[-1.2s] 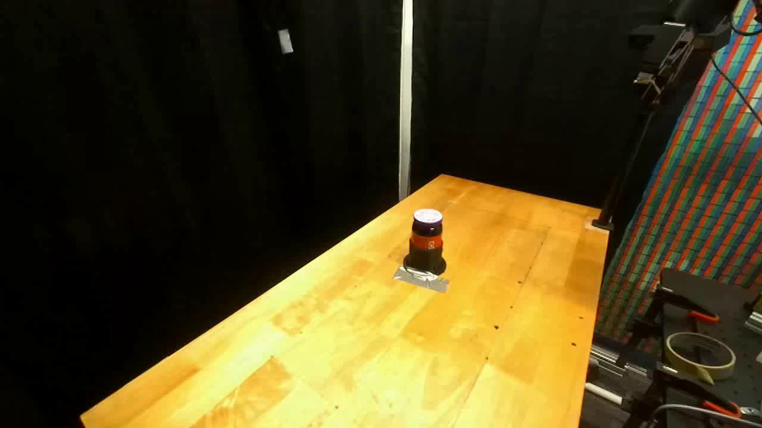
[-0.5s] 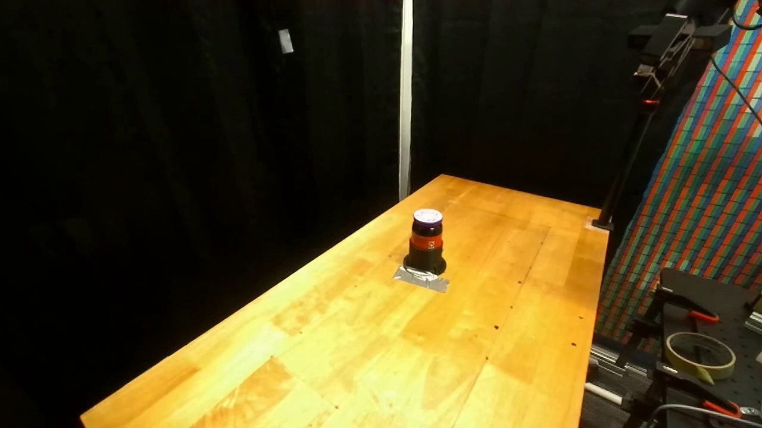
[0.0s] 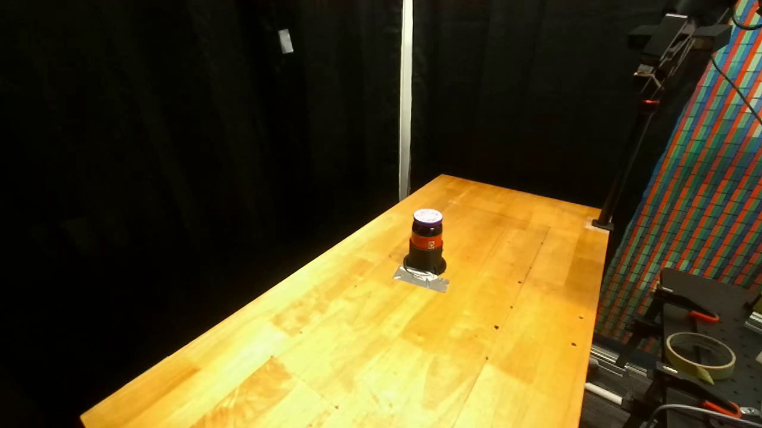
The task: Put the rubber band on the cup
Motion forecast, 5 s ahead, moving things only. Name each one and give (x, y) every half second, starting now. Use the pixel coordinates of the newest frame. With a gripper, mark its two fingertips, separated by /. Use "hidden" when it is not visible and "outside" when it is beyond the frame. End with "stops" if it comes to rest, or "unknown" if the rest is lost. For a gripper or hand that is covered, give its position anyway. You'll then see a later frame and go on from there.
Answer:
rubber band: (649, 80) (647, 81) (605, 98) (519, 113) (462, 134) (438, 167) (426, 192) (424, 204) (422, 216) stops
gripper: (642, 97)/(632, 92) (642, 97)/(632, 93) (611, 107)/(595, 116) (527, 113)/(504, 129) (468, 135)/(443, 148) (448, 168)/(426, 181) (436, 192)/(415, 206) (431, 205)/(411, 220) (430, 214)/(410, 229) stops

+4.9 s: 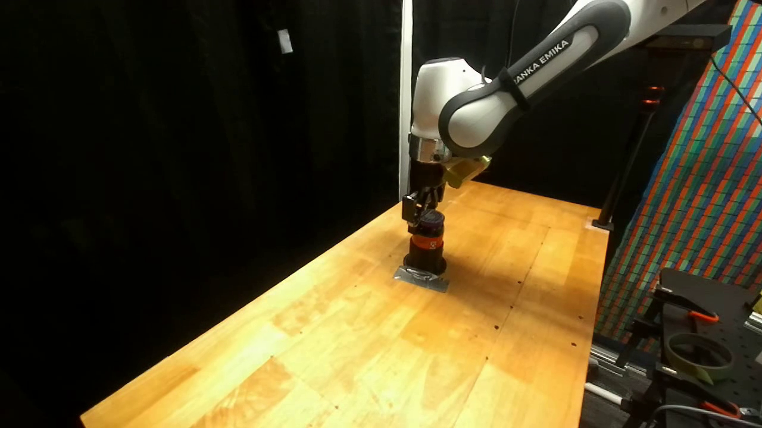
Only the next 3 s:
rubber band: (423, 220) (426, 222) (430, 225) (435, 227) (435, 229) (432, 229) (429, 229)
gripper: (428, 220)/(414, 232) (437, 221)/(418, 237) (441, 223)/(422, 238) (452, 227)/(432, 241) (462, 233)/(447, 245) (455, 233)/(451, 236) (456, 218)/(456, 218)

